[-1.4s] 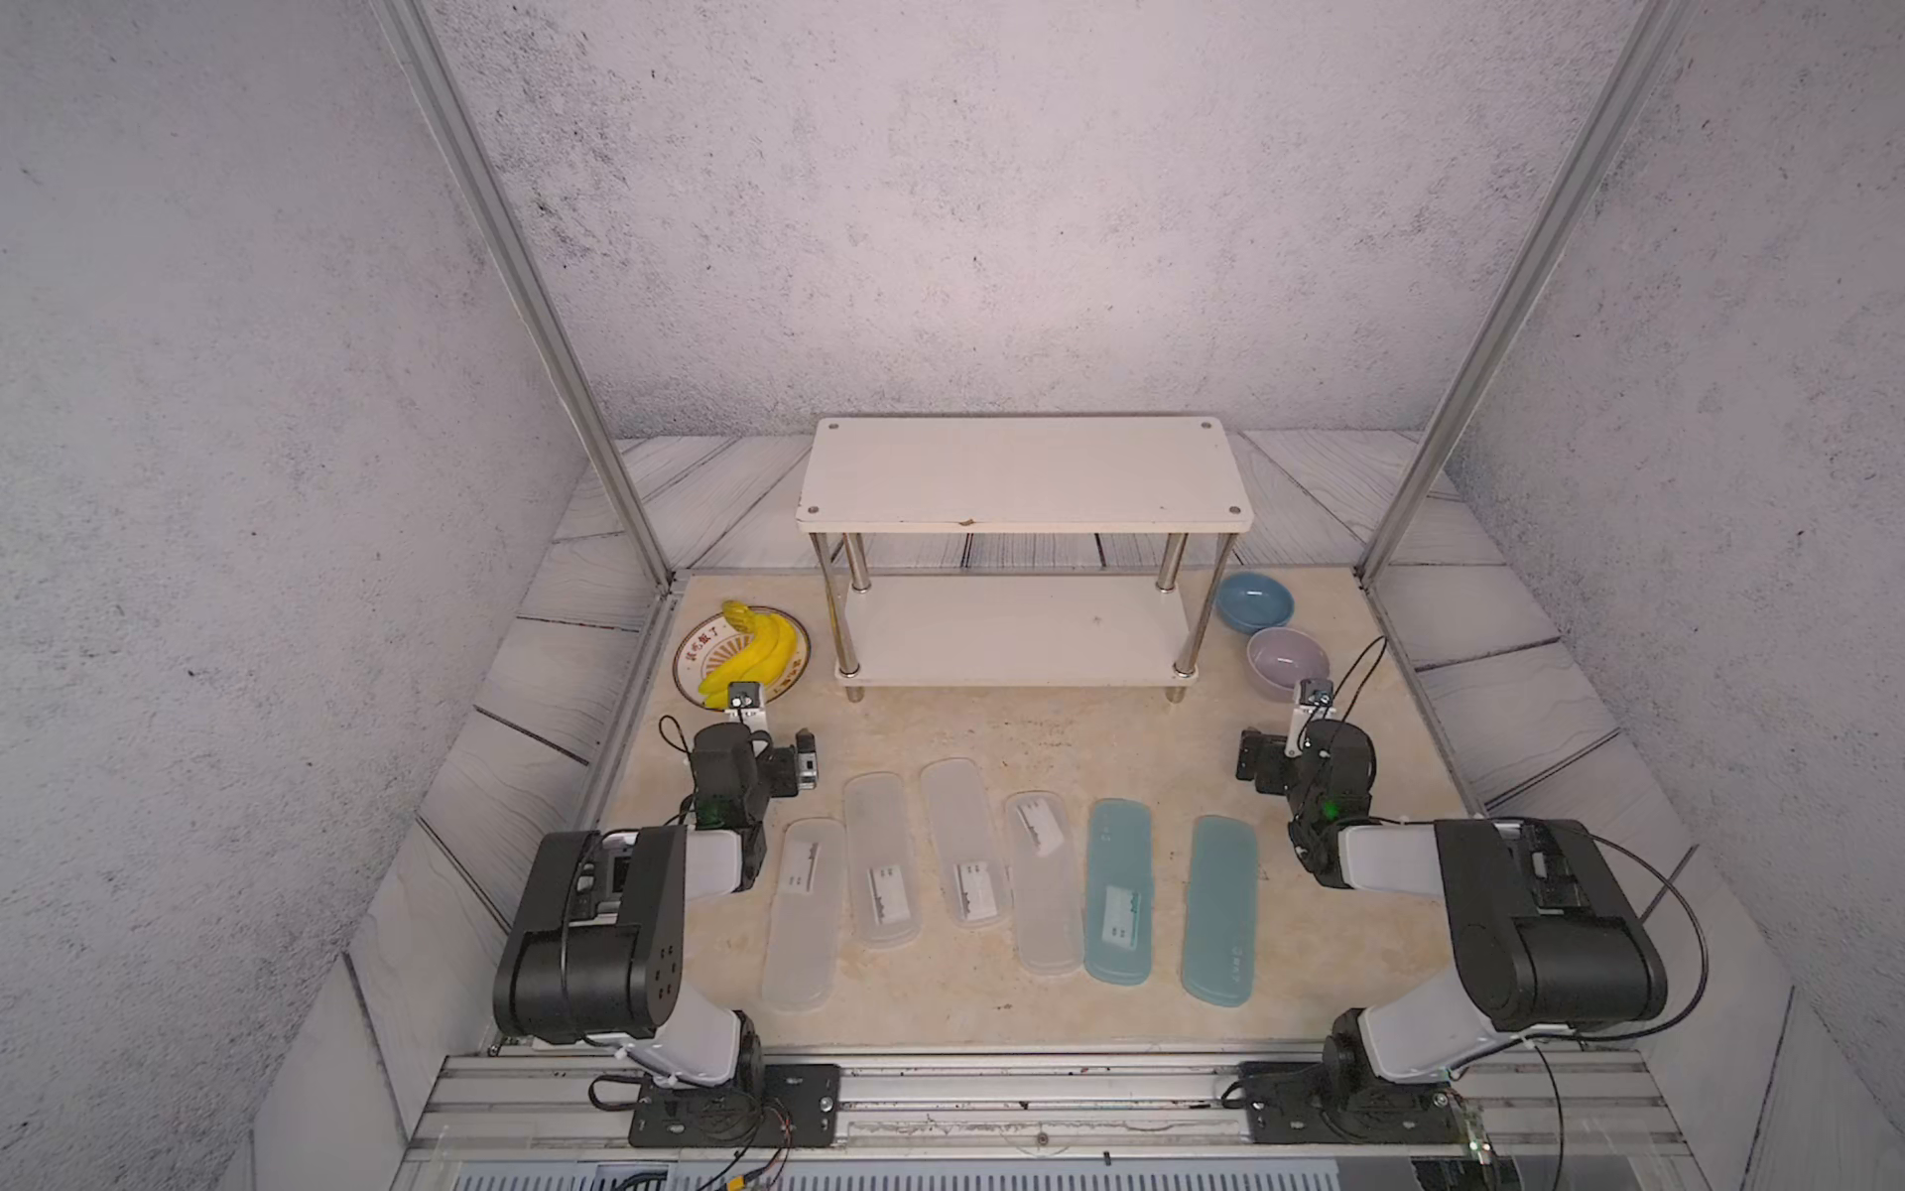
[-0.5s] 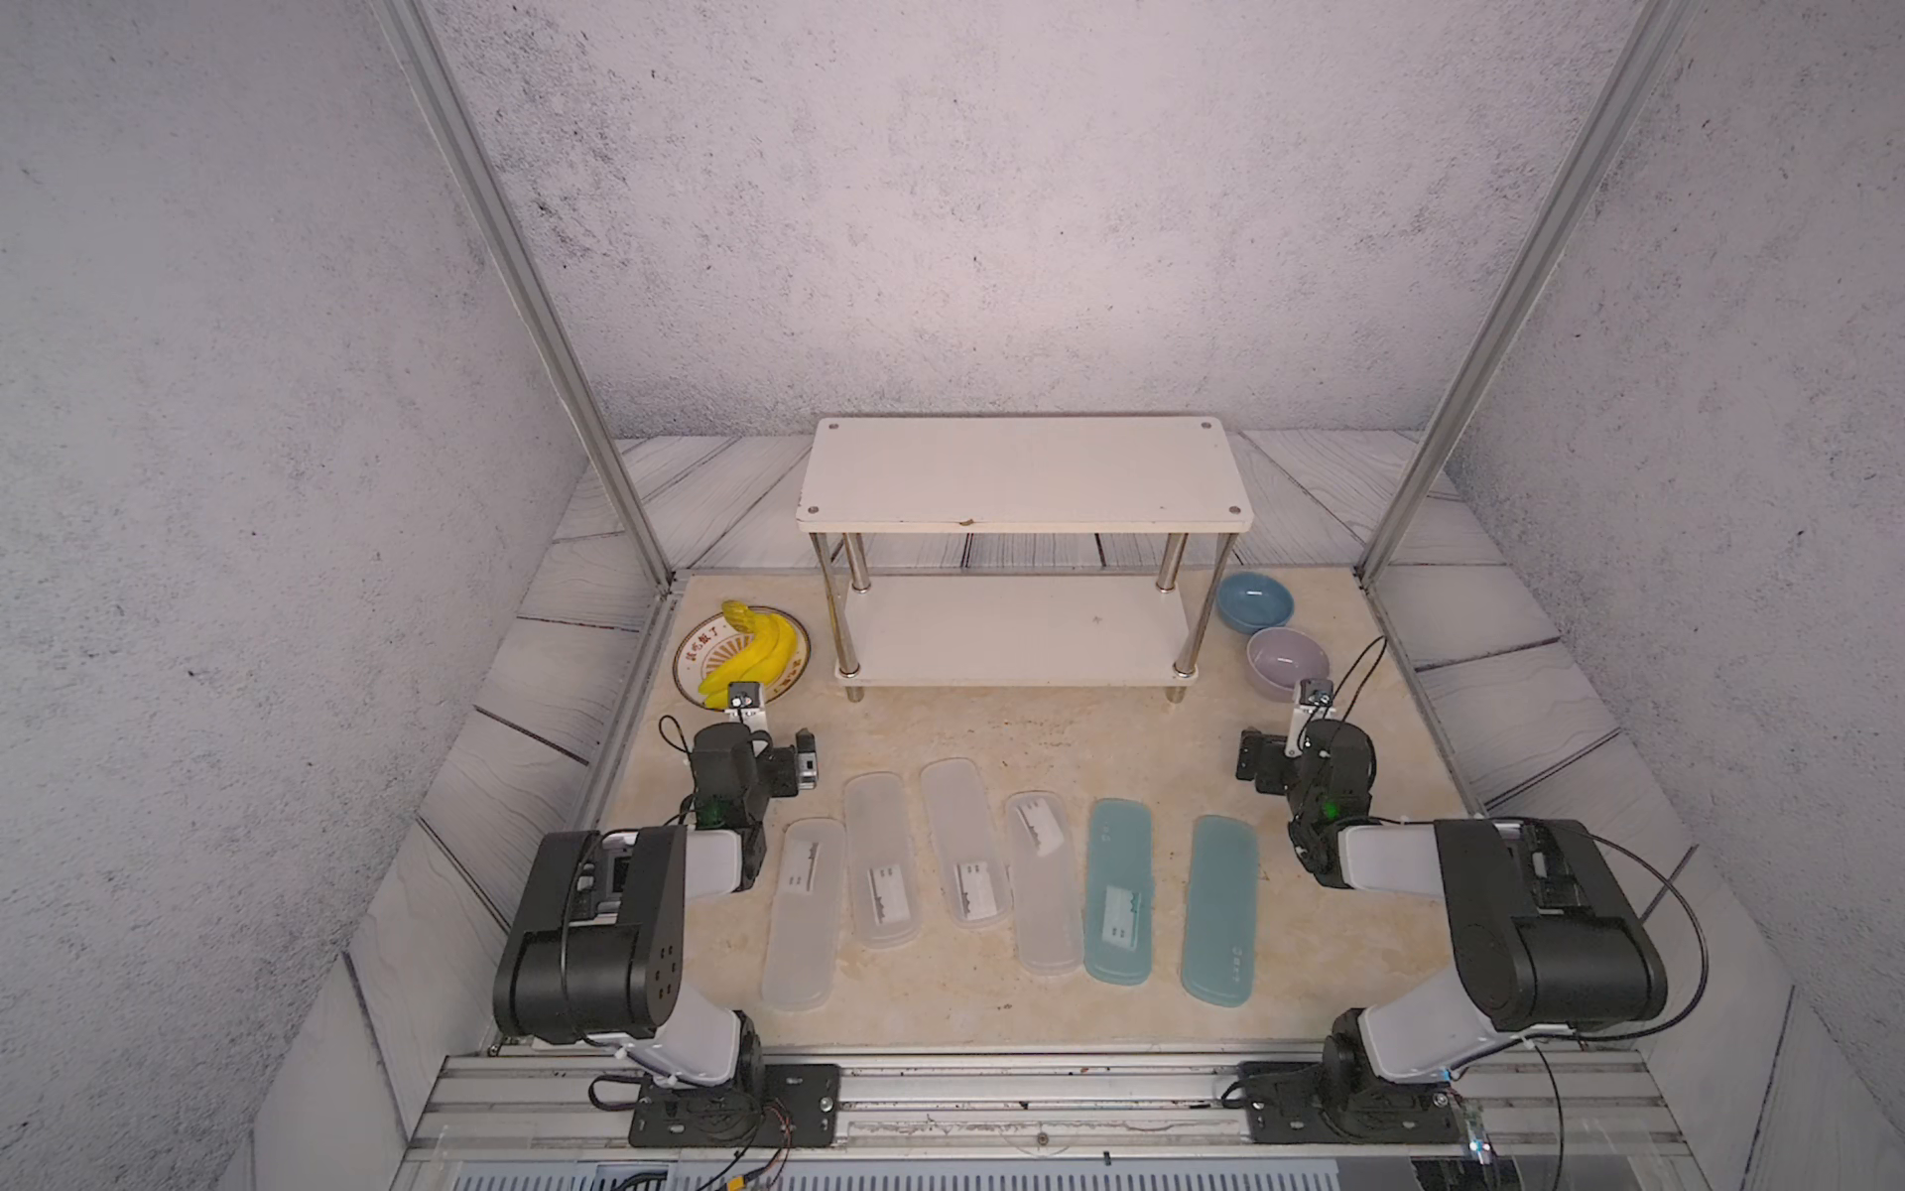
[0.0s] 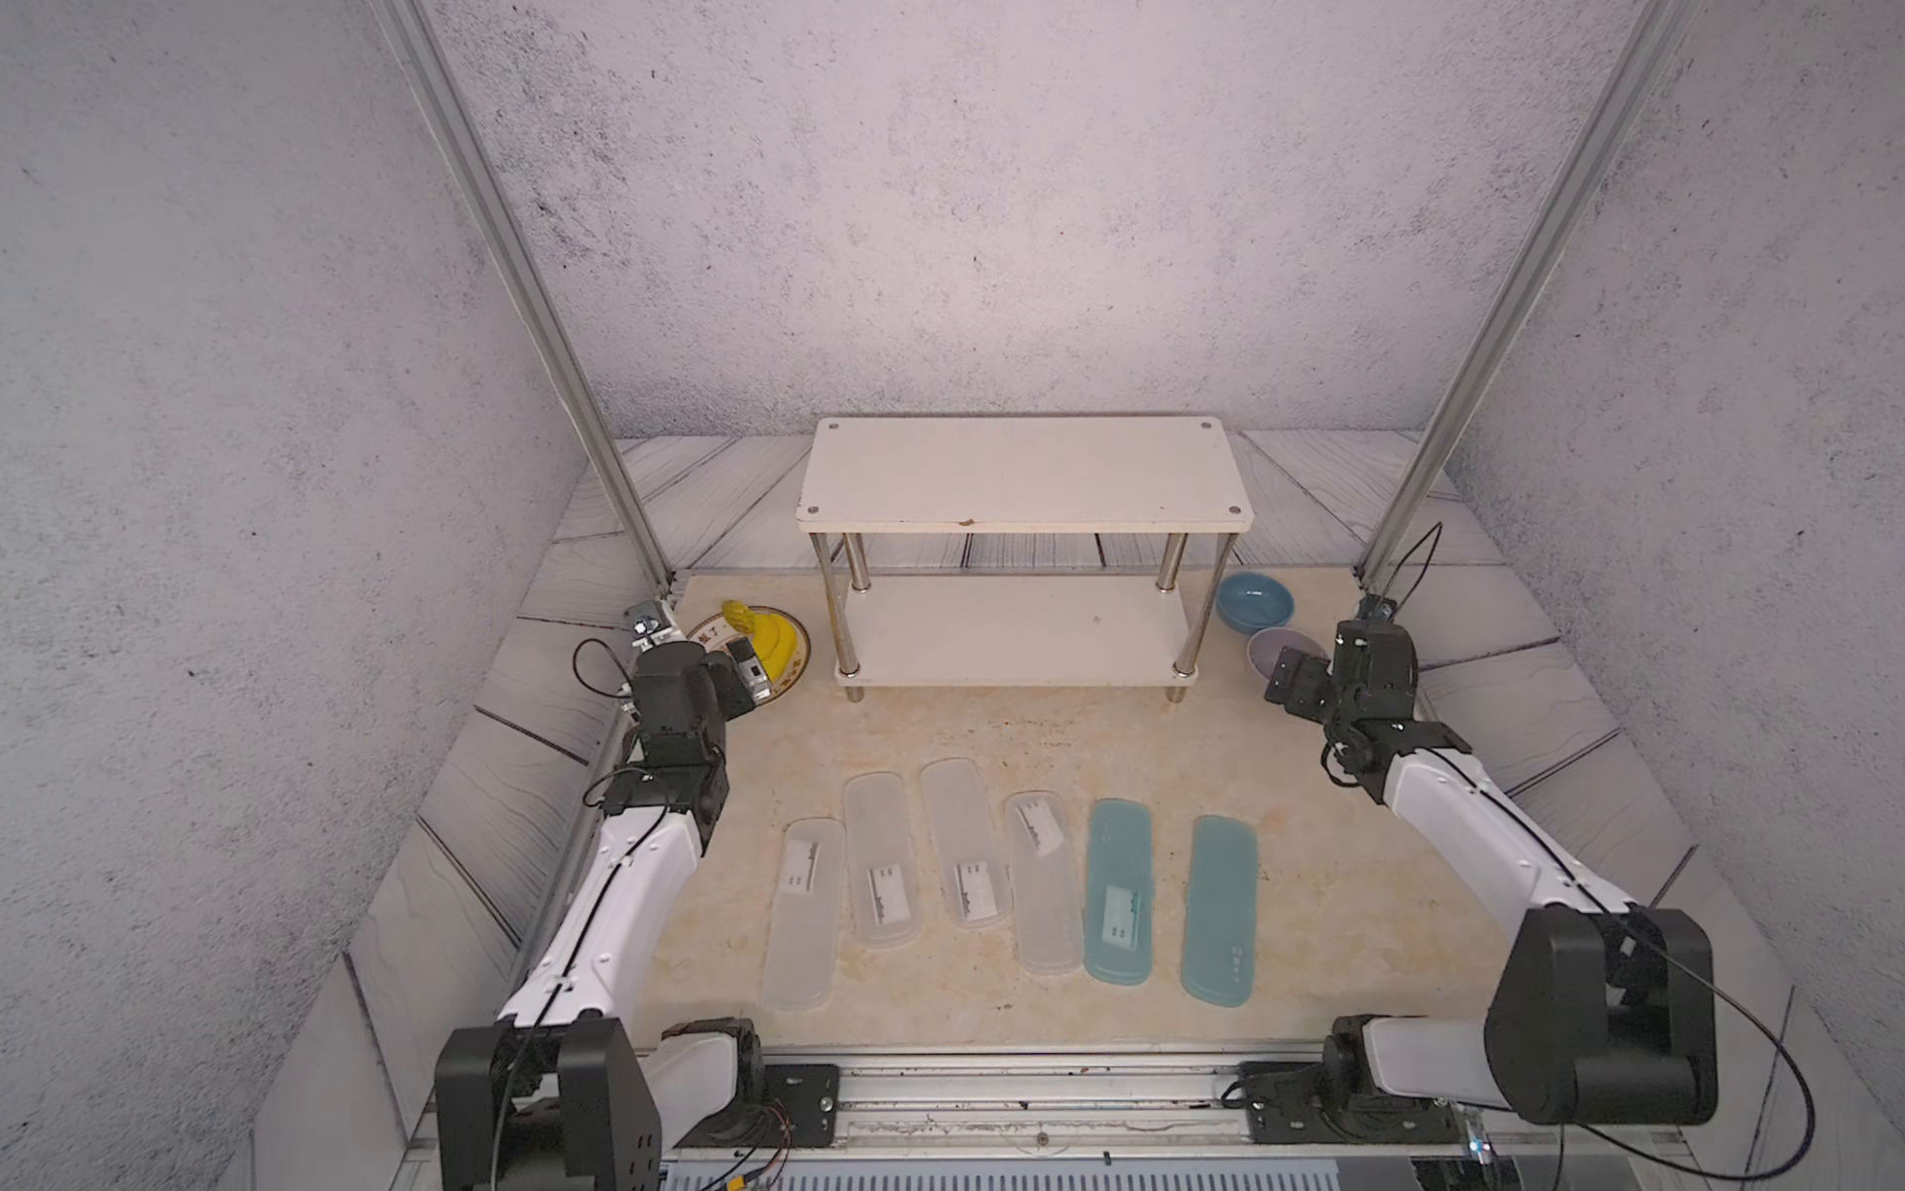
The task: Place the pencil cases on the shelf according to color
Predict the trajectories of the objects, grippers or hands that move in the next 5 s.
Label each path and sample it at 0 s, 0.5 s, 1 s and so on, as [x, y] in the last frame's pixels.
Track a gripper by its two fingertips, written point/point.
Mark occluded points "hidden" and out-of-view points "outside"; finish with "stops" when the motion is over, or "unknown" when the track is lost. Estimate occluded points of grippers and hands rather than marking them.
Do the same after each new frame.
plain teal pencil case: [1220, 908] [1220, 908] [1220, 908] [1217, 895] [1211, 872] [1206, 850] [1198, 815] [1188, 741] [1191, 625] [1209, 507] [1234, 388]
left gripper: [759, 658]/[741, 649] [781, 678]/[764, 666] [804, 698]/[786, 684] [815, 705]/[796, 690] [818, 704]/[798, 689] [821, 703]/[801, 688] [826, 700]/[805, 688] [860, 691]/[837, 682] [909, 620]/[876, 613] [950, 564]/[911, 557] [961, 572]/[927, 563]
right gripper: [1271, 667]/[1289, 661] [1235, 770]/[1273, 770] [1199, 873]/[1257, 879] [1181, 905]/[1248, 914] [1174, 891]/[1245, 900] [1167, 876]/[1242, 885] [1169, 847]/[1239, 851] [1164, 787]/[1233, 782] [1162, 683]/[1234, 677] [1172, 576]/[1247, 573] [1184, 470]/[1261, 472]

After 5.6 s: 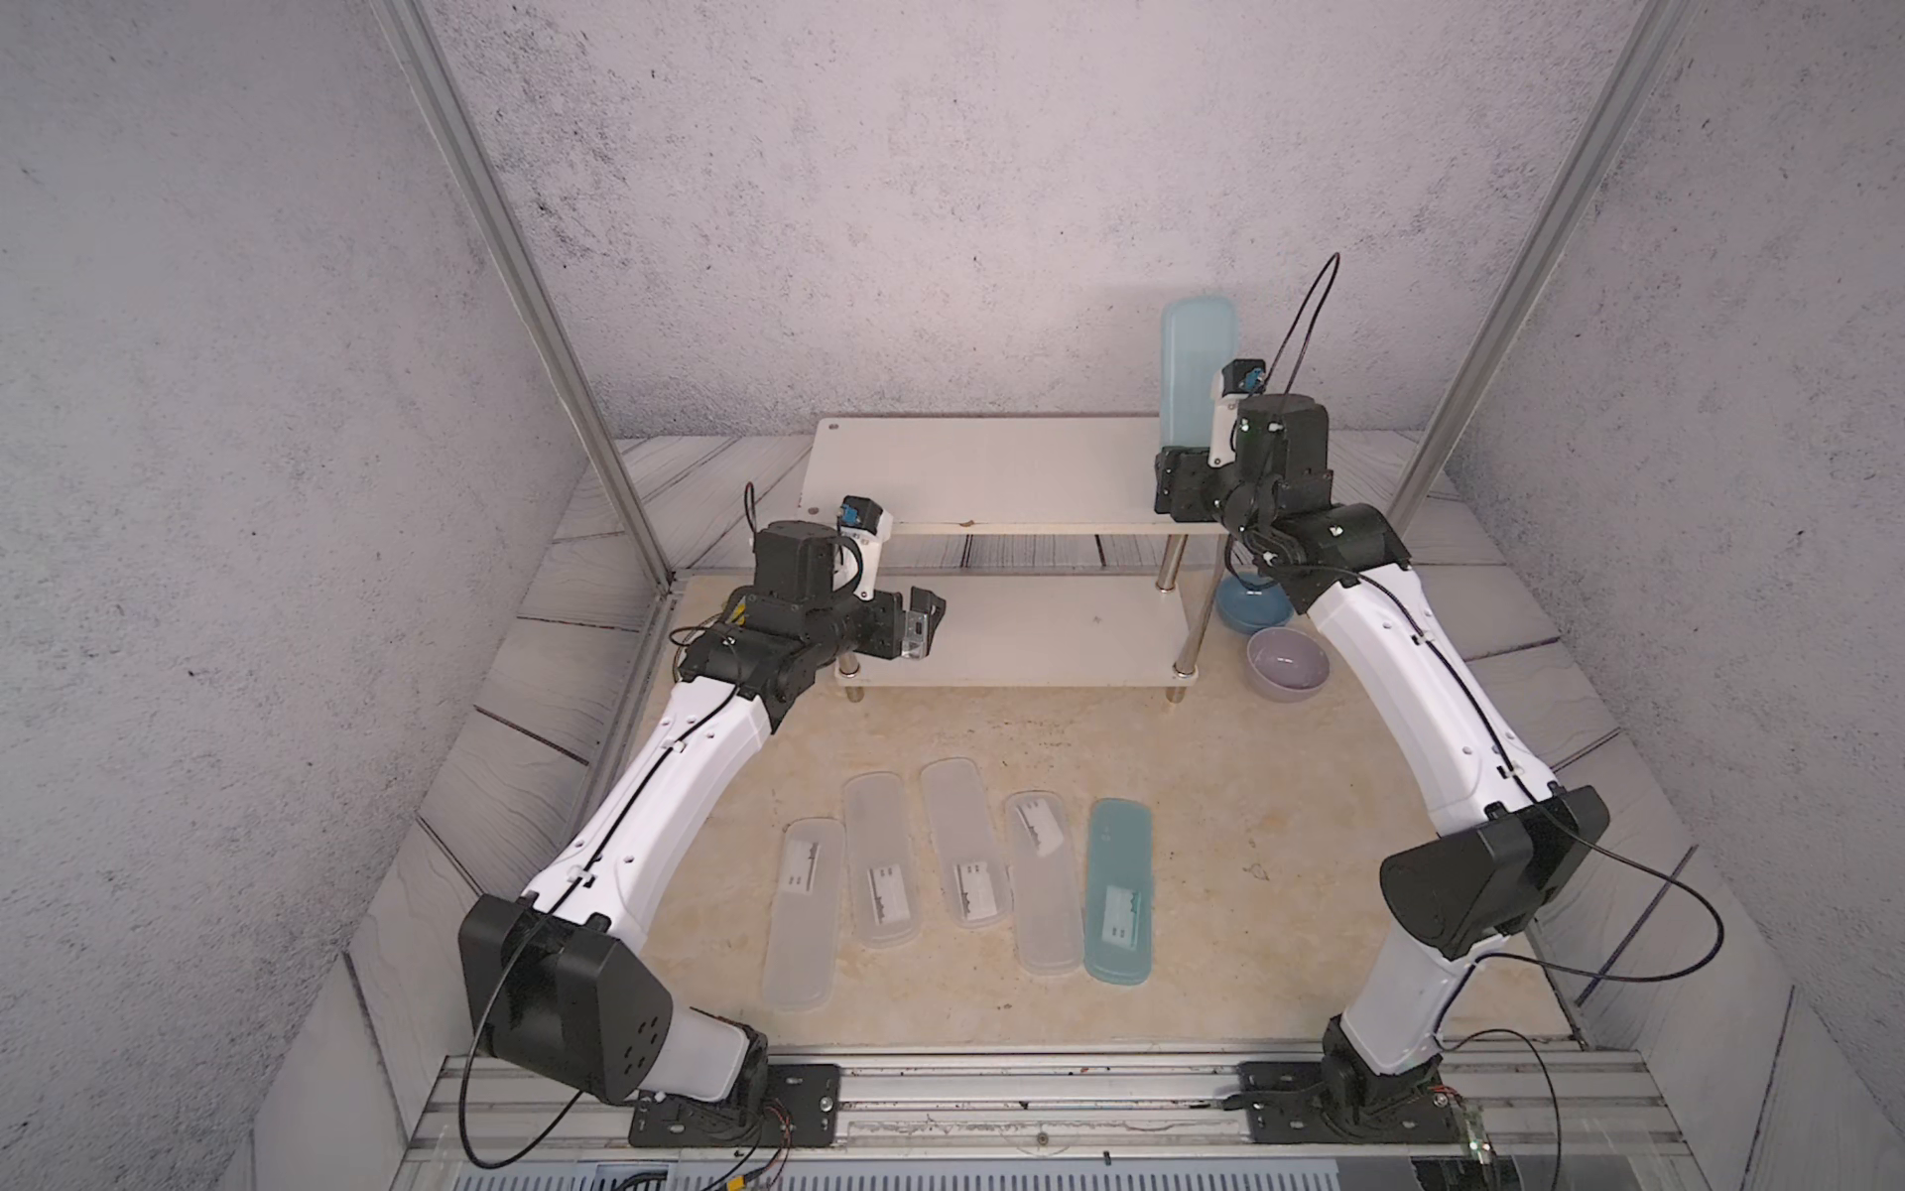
plain teal pencil case: [1197, 402] [1202, 405] [1190, 414] [1176, 470] stops
left gripper: [947, 601]/[917, 593] [941, 604]/[911, 598] [949, 610]/[917, 601] [948, 613]/[917, 604] [947, 623]/[917, 614] [950, 637]/[917, 628] stops
right gripper: [1158, 467]/[1226, 470] [1164, 470]/[1232, 473] [1154, 467]/[1224, 470] [1154, 457]/[1228, 462] [1174, 507]/[1240, 511] [1194, 700]/[1254, 700] [1133, 881]/[1195, 884] [1086, 905]/[1154, 908] stops

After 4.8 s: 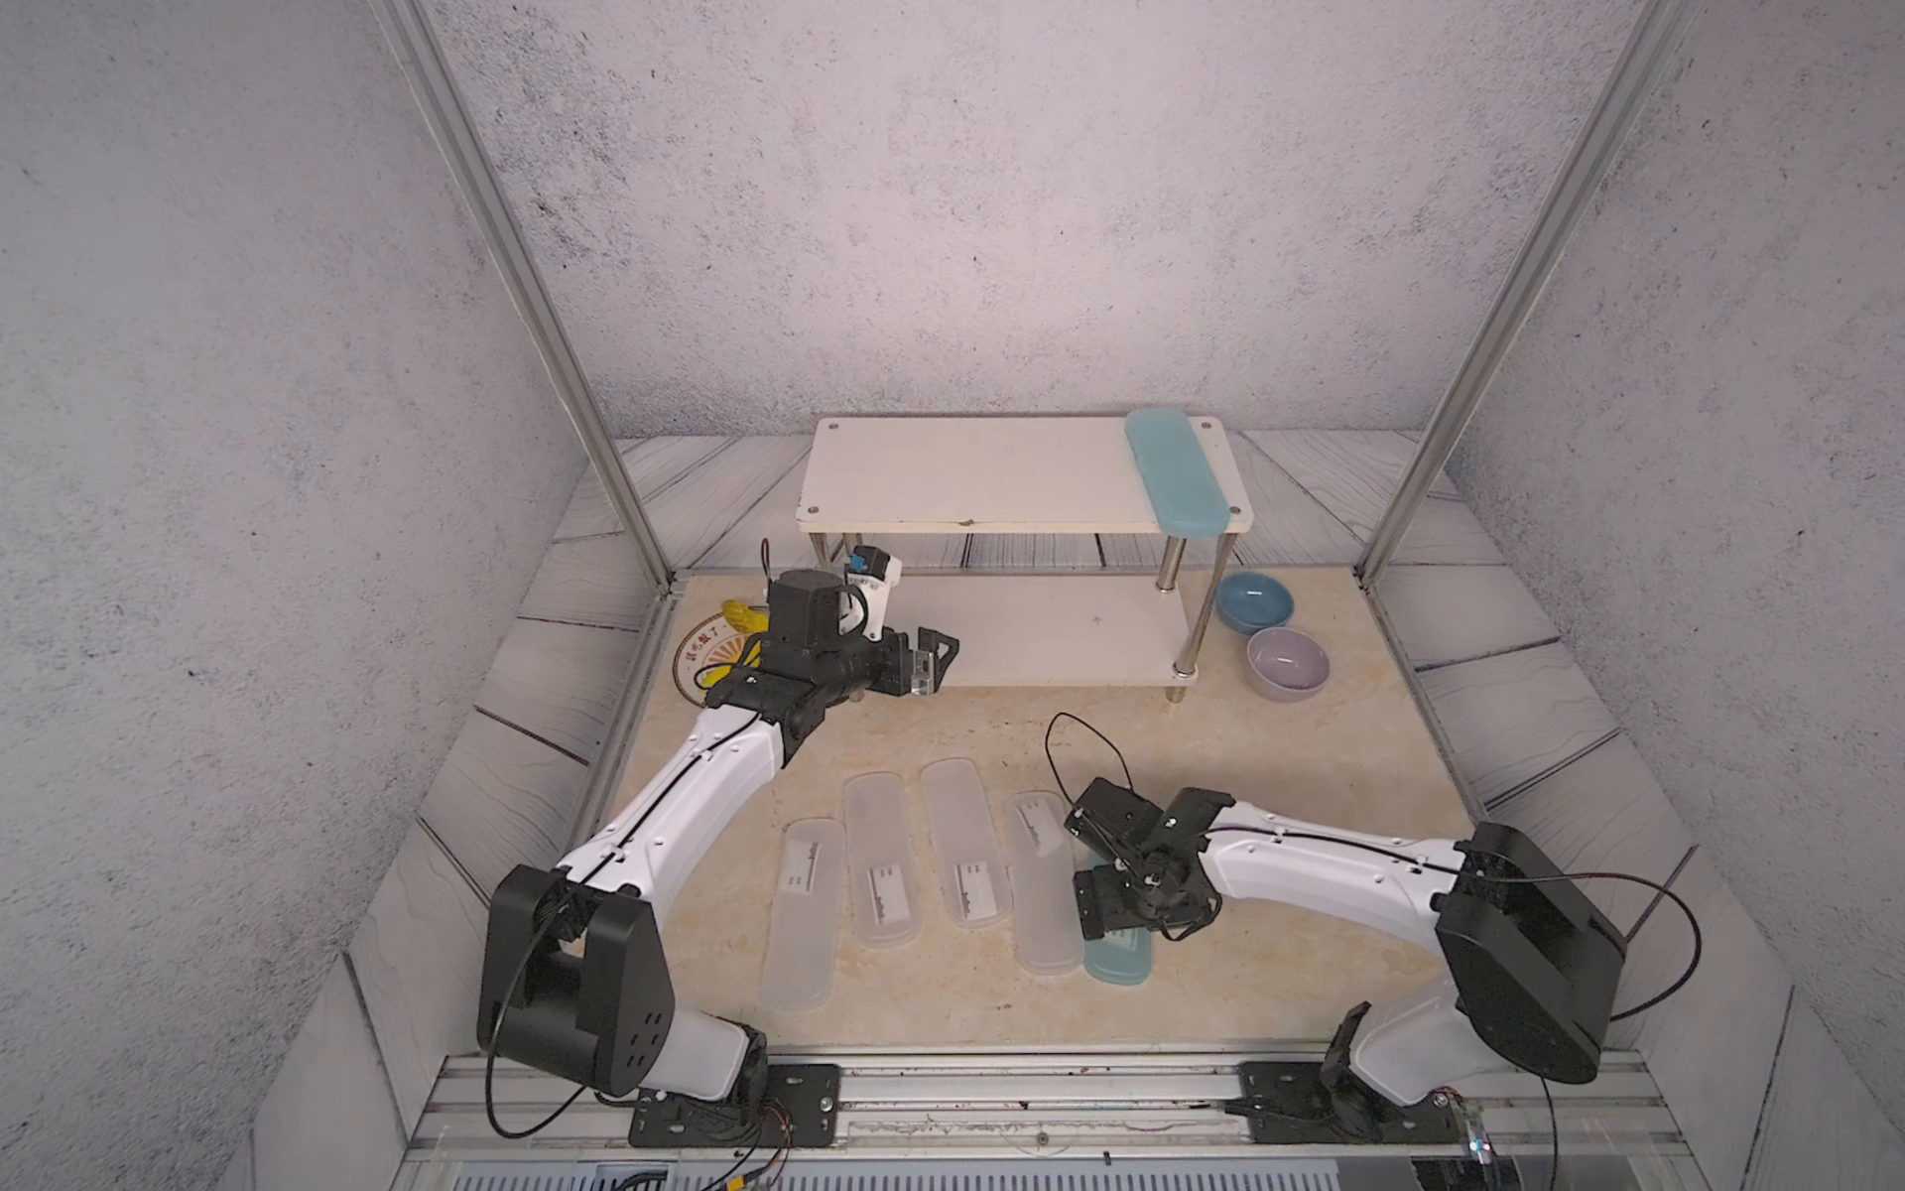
teal pencil case with label: [1119, 890] [1132, 886] [1145, 882] [1158, 878] [1158, 878] [1158, 878] [1161, 875] [1139, 712] [1116, 548] [1083, 449] [1050, 406]
left gripper: [958, 640]/[926, 631] [961, 645]/[929, 635] [964, 650]/[932, 639] [967, 655]/[935, 643] [938, 735]/[899, 724] [938, 747]/[902, 732] [938, 744]/[902, 729] [929, 680]/[896, 667] [920, 615]/[889, 605] [917, 587]/[887, 579] [919, 589]/[889, 582]
right gripper: [1077, 902]/[1149, 899] [1102, 908]/[1169, 902] [1127, 914]/[1189, 905] [1152, 920]/[1209, 908] [1146, 926]/[1209, 914] [1131, 935]/[1205, 923] [1137, 935]/[1209, 923] [1111, 786]/[1182, 777] [1085, 637]/[1156, 630] [1053, 543]/[1122, 537] [1024, 496]/[1089, 490]

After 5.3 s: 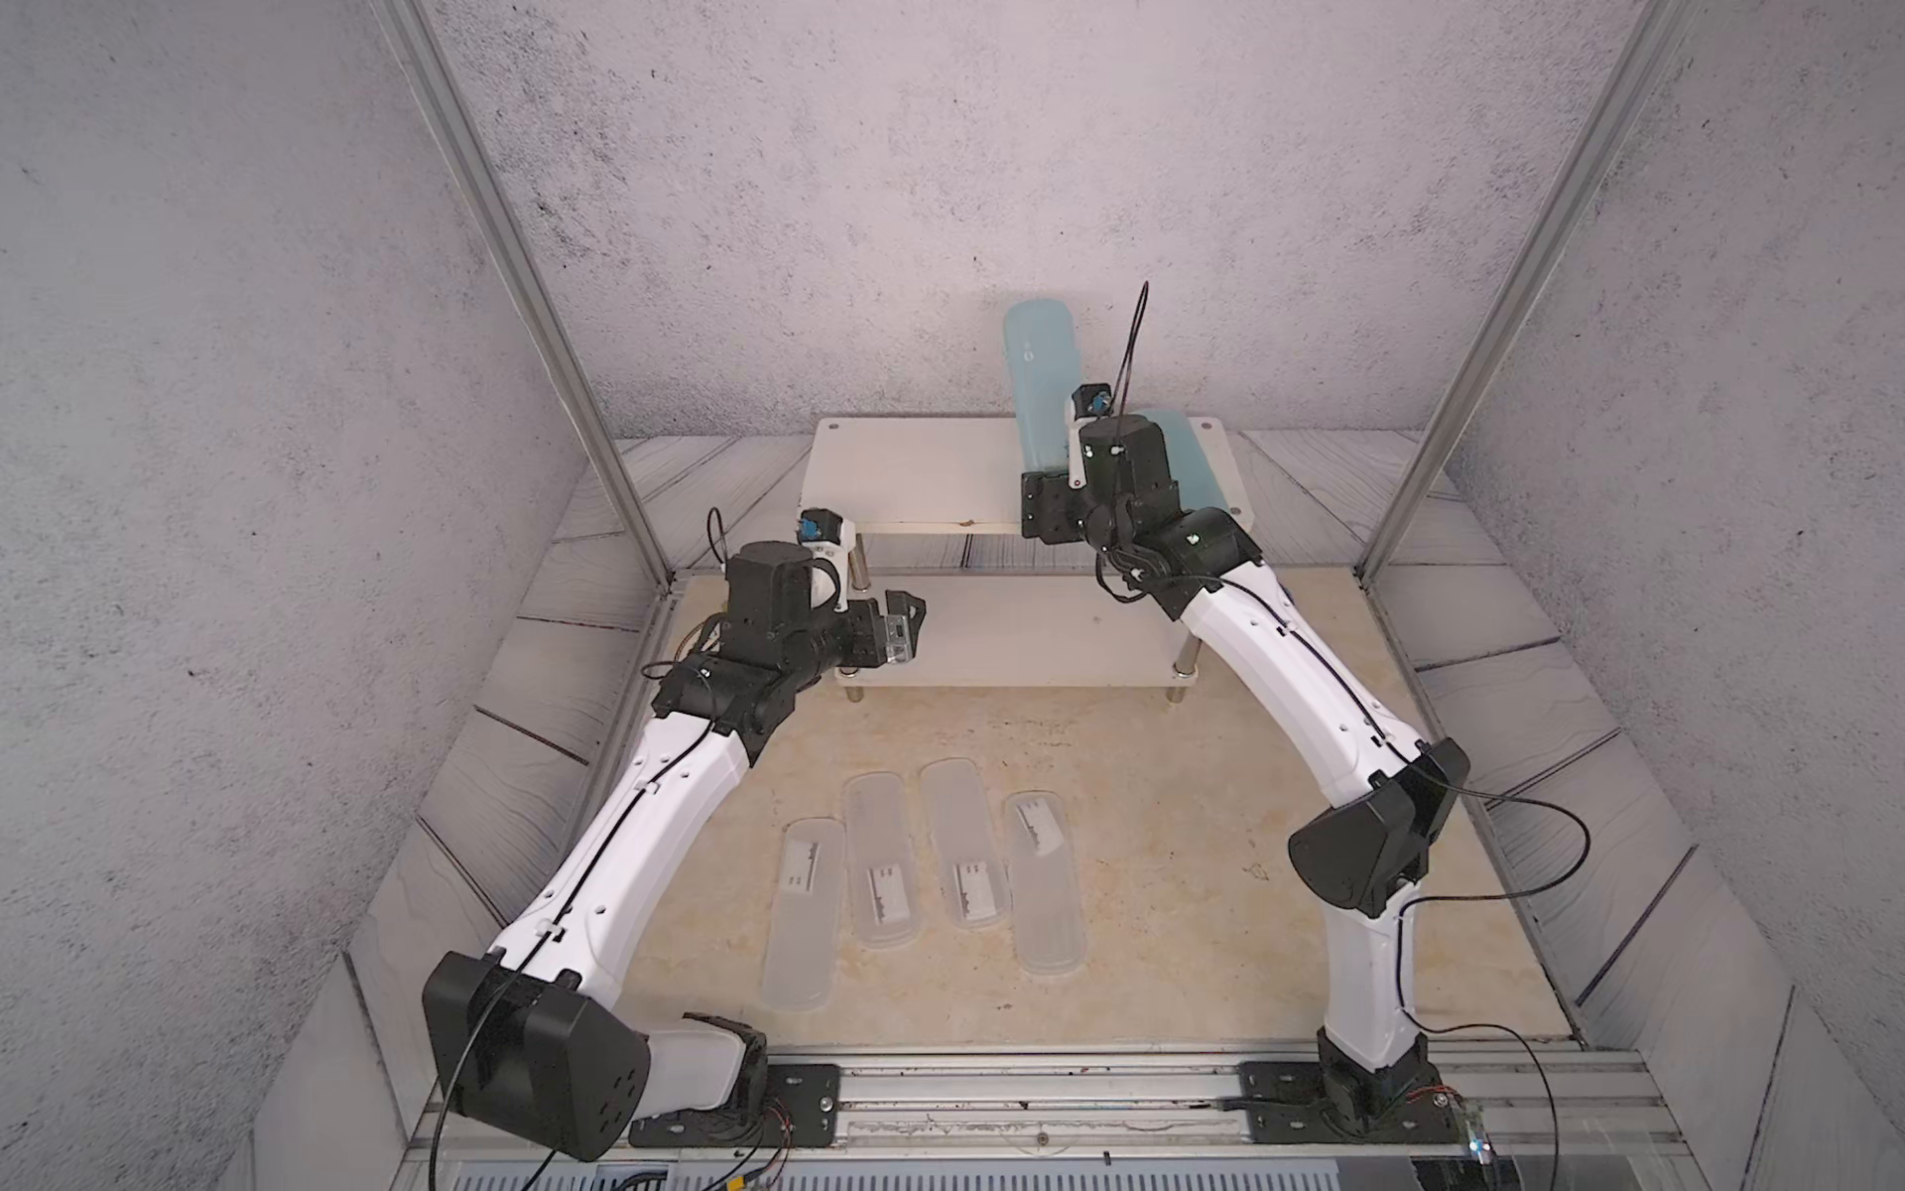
teal pencil case with label: [1048, 408] [1030, 464] stops
right gripper: [1024, 491]/[1086, 485] [1015, 497]/[1086, 491] [1003, 497]/[1069, 491] [1101, 465]/[1147, 456] [1227, 450]/[1259, 437] [1166, 479]/[1193, 467] [1091, 494]/[1116, 482] [1015, 509]/[1039, 497] [1060, 497]/[1083, 485] [1181, 490]/[1203, 478] [1180, 491]/[1202, 479]

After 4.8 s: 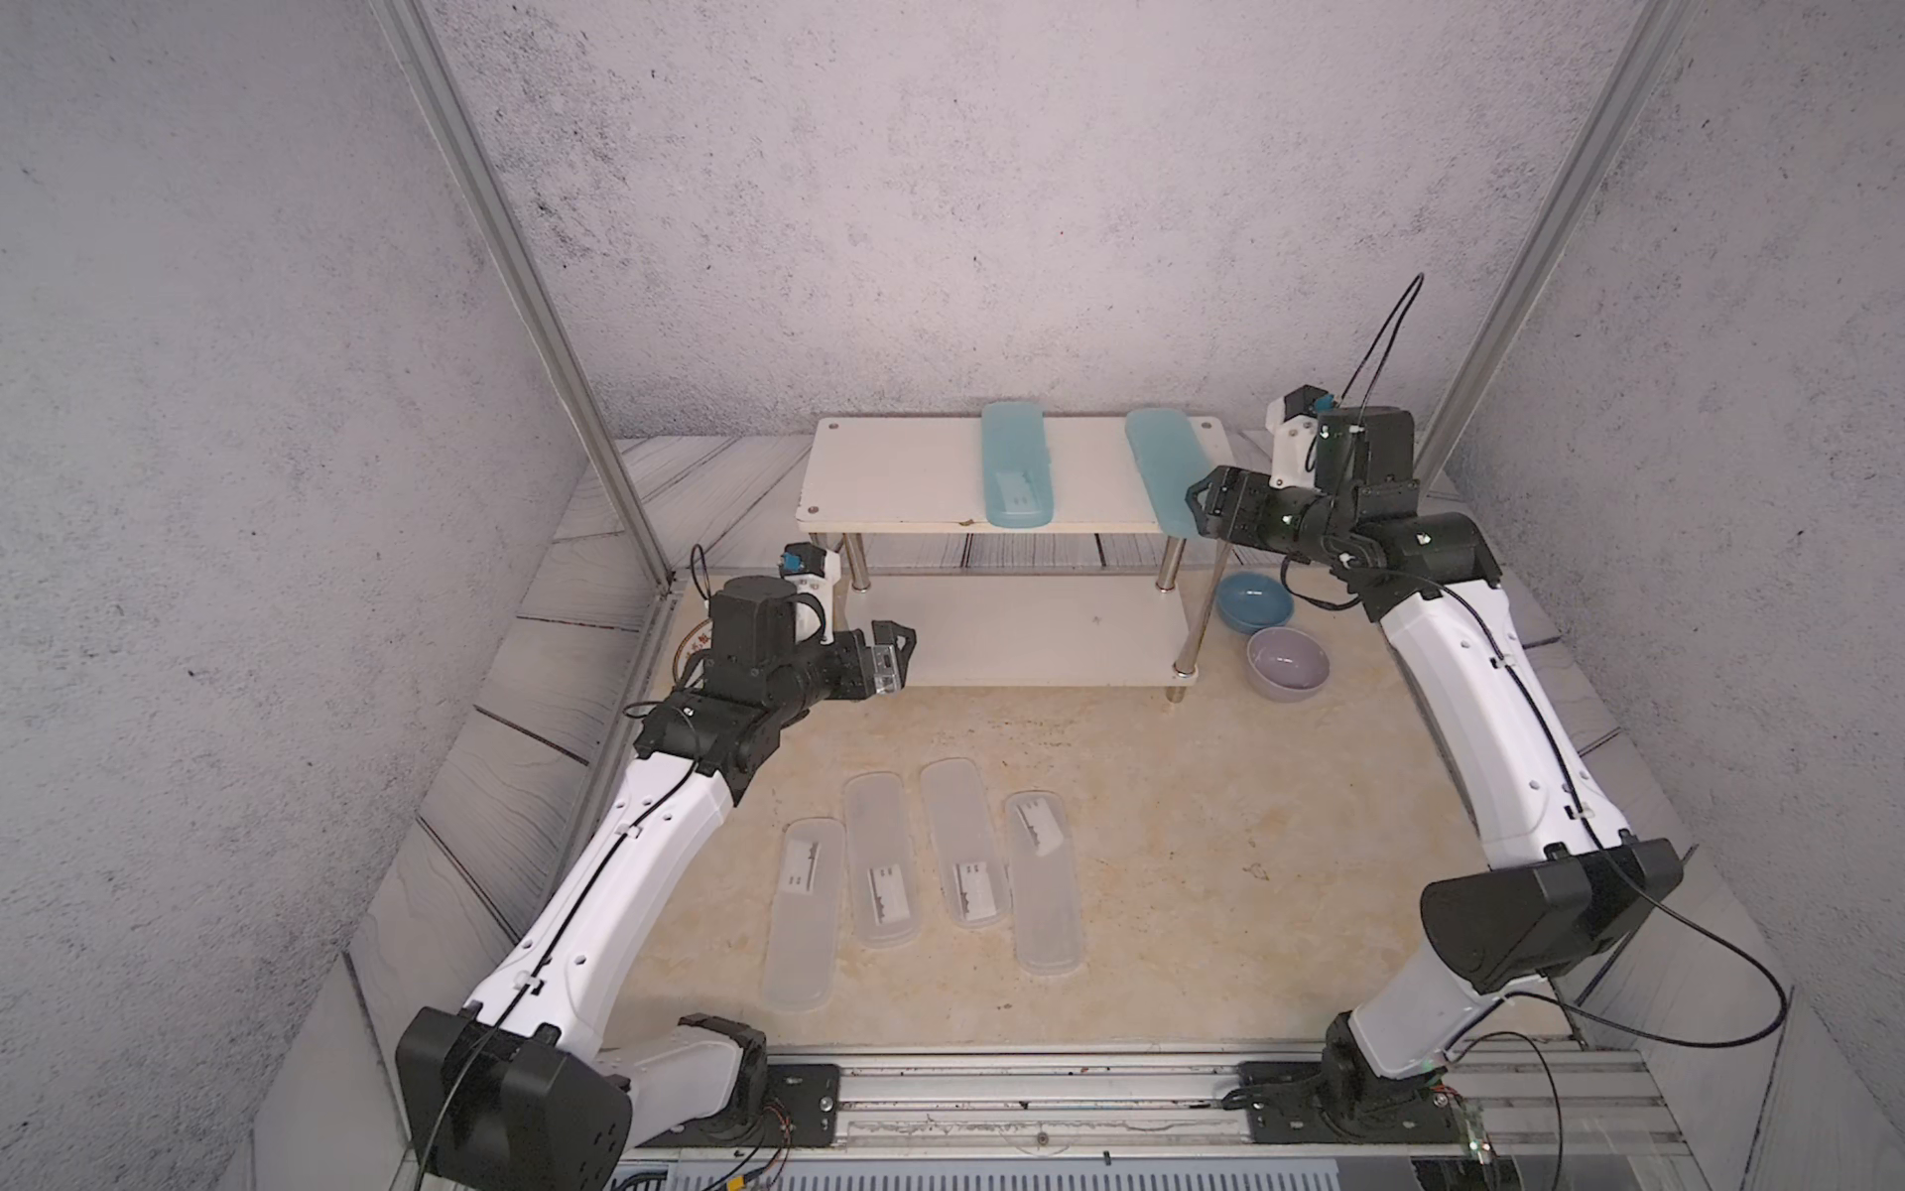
translucent white pencil case: [1042, 881] [1042, 881] [1042, 881] [1042, 881] [1042, 881] [1042, 881] [1051, 878] [1083, 866] [1083, 866] [1083, 866] [1095, 852]
left gripper: [917, 631]/[884, 622] [917, 631]/[884, 622] [910, 647]/[878, 637] [892, 685]/[863, 675] [874, 724]/[848, 713] [851, 741]/[828, 729] [857, 735]/[833, 724] [866, 727]/[842, 715] stops
right gripper: [1185, 494]/[1205, 482] [1174, 485]/[1196, 473] [1149, 536]/[1177, 525] [1103, 678]/[1142, 670] [1057, 820]/[1107, 815] [1006, 911]/[1072, 902] [1015, 926]/[1083, 908] [1086, 920]/[1146, 893] [1077, 935]/[1143, 902] [1083, 935]/[1146, 905] [1104, 926]/[1161, 901]

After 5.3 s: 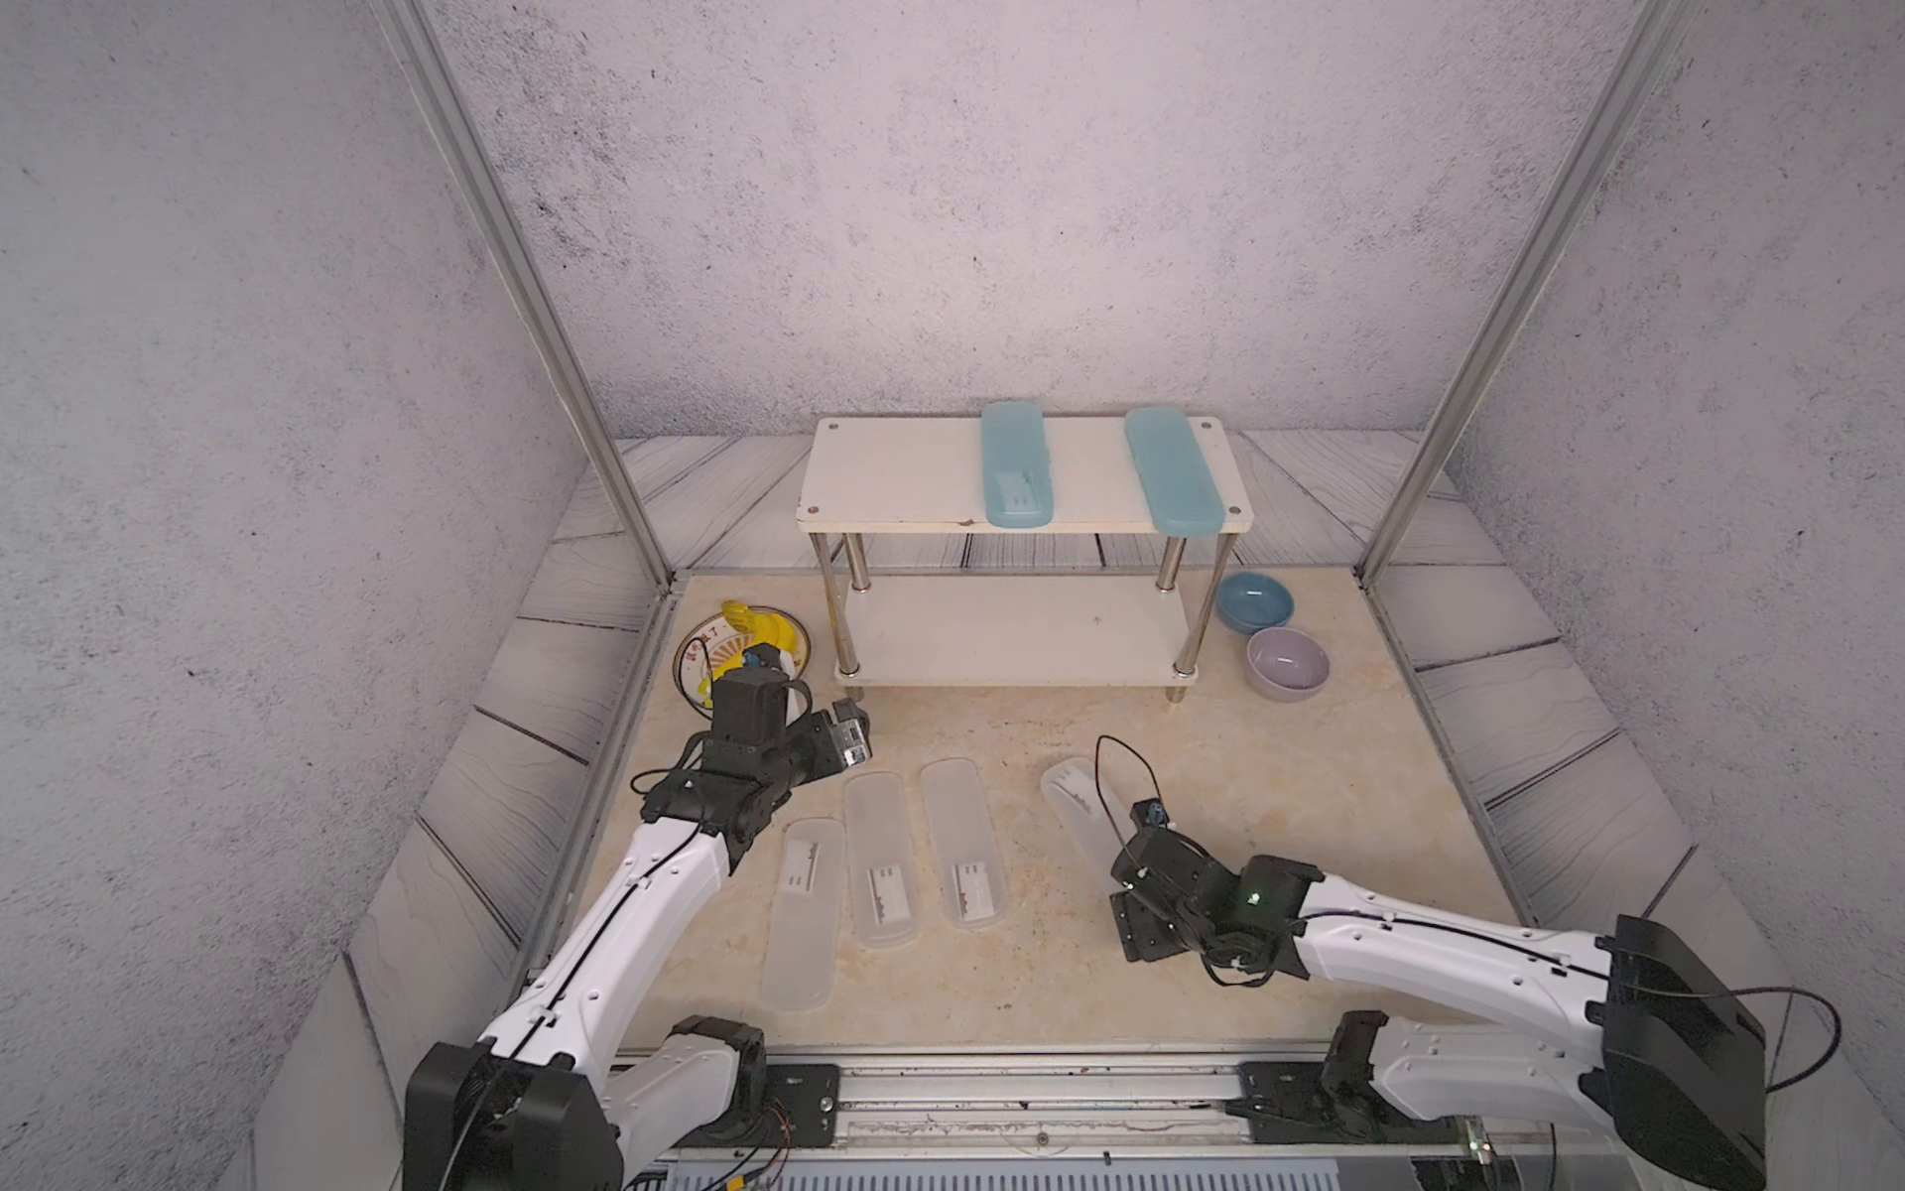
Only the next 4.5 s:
translucent white pencil case: [1101, 843] [1125, 706] [1103, 669] [1100, 657] [1101, 661] [1101, 661] [1101, 657] [1096, 638] stops
right gripper: [1116, 920]/[1170, 899] [1113, 765]/[1170, 756] [1086, 712]/[1145, 705] [1081, 693]/[1142, 688] [1109, 723]/[1162, 720] [1128, 755]/[1159, 751] [1097, 733]/[1112, 727] [1086, 700]/[1101, 694] [1074, 703]/[1088, 697] [1063, 766]/[1085, 762]

